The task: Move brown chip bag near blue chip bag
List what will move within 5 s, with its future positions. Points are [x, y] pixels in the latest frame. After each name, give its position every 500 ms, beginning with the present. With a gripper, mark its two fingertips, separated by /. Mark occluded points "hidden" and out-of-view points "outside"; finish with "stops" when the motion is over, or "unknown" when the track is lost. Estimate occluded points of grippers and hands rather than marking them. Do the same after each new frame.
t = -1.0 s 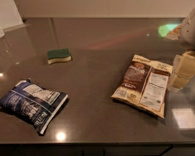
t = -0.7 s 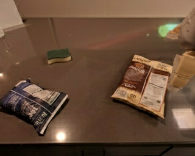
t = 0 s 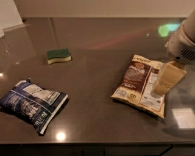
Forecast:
brown chip bag: [143, 85] [143, 85] [143, 85] [143, 85] [143, 85] [142, 85] [141, 85] [140, 84] [133, 81] [119, 78] [103, 77]
robot gripper: [155, 96]/[166, 46] [144, 100]/[163, 56] [139, 103]/[162, 62] [135, 106]/[160, 69] [132, 109]/[158, 73] [133, 111]/[157, 78] [140, 108]/[156, 84] [147, 104]/[153, 93] [145, 95]/[147, 90] [129, 87]/[132, 82] [113, 82]/[116, 77]

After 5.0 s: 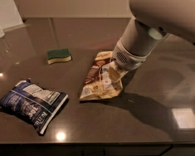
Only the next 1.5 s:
brown chip bag: [103, 77] [89, 80] [81, 83] [77, 85]
blue chip bag: [33, 105] [33, 105] [29, 106] [25, 107]
robot gripper: [113, 82]/[116, 77] [100, 85]/[103, 81] [93, 89]/[96, 85] [89, 92]/[92, 87]

